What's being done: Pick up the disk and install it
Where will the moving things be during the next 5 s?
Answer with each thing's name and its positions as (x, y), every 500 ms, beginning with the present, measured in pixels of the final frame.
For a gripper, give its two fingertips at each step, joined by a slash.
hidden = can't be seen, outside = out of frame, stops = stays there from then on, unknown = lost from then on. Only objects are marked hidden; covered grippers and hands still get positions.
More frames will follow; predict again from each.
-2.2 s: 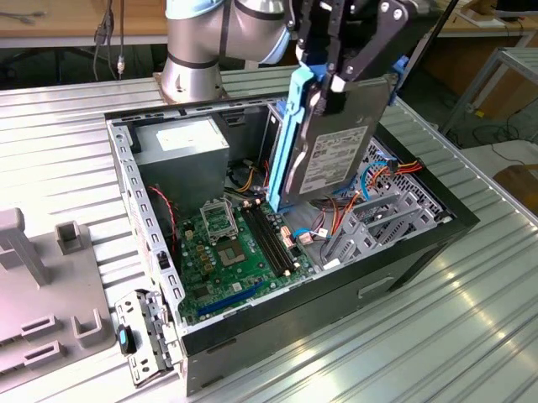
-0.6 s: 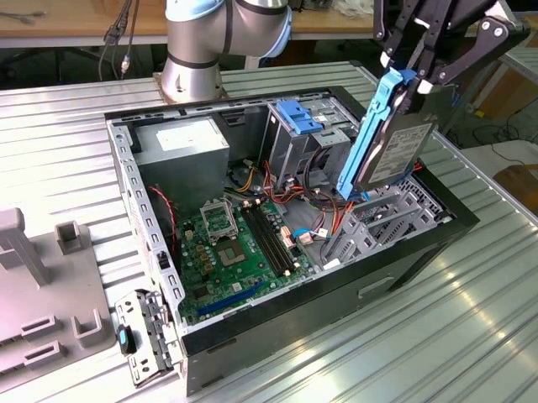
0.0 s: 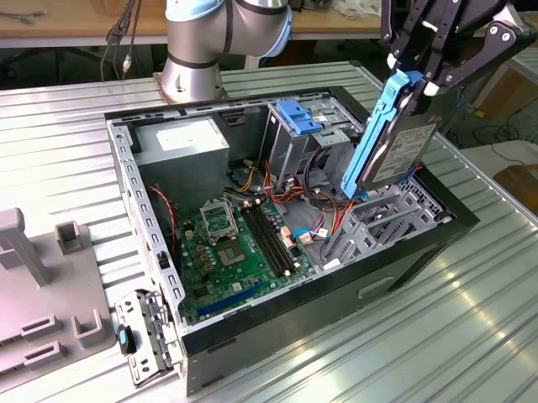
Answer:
hard disk in blue caddy: (403, 131) (401, 129) (400, 128) (401, 129) (403, 131) (405, 133) (405, 133) (406, 133) (408, 133) (413, 133) (414, 134)
gripper: (397, 92)/(416, 106) (394, 88)/(412, 104) (395, 89)/(413, 104) (396, 90)/(414, 106) (399, 93)/(418, 109) (401, 94)/(419, 110) (401, 95)/(420, 111) (401, 95)/(420, 111) (405, 95)/(423, 111) (411, 95)/(430, 111) (412, 96)/(430, 112)

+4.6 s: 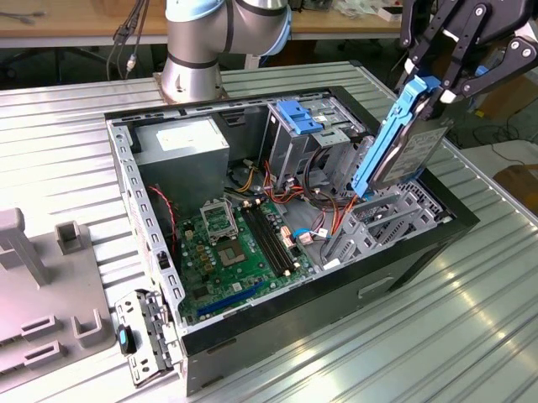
hard disk in blue caddy: (414, 133) (415, 135) (416, 137) (417, 139) (418, 141) (416, 148) (414, 155) (411, 163) (410, 166) stops
gripper: (412, 95)/(430, 111) (412, 96)/(430, 112) (412, 96)/(430, 112) (413, 98)/(431, 113) (418, 103)/(436, 119) (416, 111)/(433, 127) (413, 123)/(430, 139) (413, 128)/(430, 143) (412, 131)/(429, 146) stops

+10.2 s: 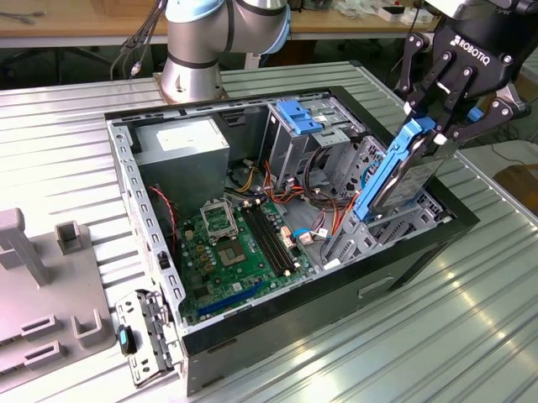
hard disk in blue caddy: (408, 165) (406, 168) (403, 173) (403, 173) (405, 171) (406, 170) (406, 170) (404, 174) (393, 193) (382, 212) (371, 231)
gripper: (410, 132)/(426, 148) (409, 134)/(425, 149) (403, 144)/(418, 159) (403, 144)/(417, 159) (404, 141)/(419, 157) (403, 140)/(418, 156) (401, 142)/(416, 157) (401, 142)/(416, 157) (398, 137)/(420, 161) (405, 143)/(421, 158) (416, 155)/(416, 155)

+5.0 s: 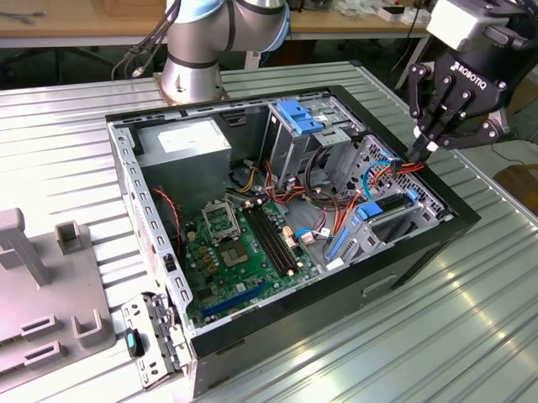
gripper: (416, 155)/(416, 155) (416, 163)/(416, 163) (417, 166)/(417, 166) (417, 166)/(417, 166) (422, 164)/(422, 165) stops

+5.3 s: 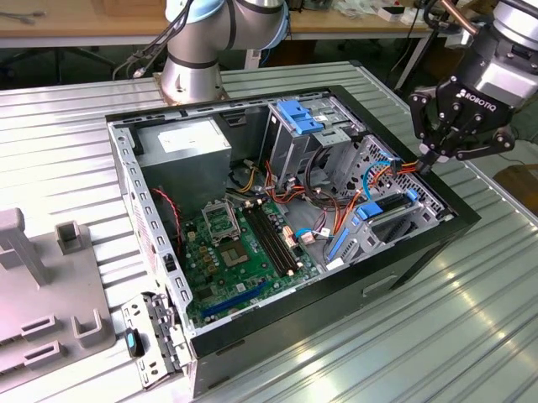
gripper: (422, 165)/(423, 165) (423, 164)/(423, 165) (424, 164)/(424, 164) (424, 164)/(424, 164) (424, 164)/(424, 164) (424, 164)/(424, 164) (423, 164)/(424, 164) (424, 164)/(424, 164) (427, 163)/(428, 163) (435, 161)/(435, 161) (443, 158)/(443, 158)

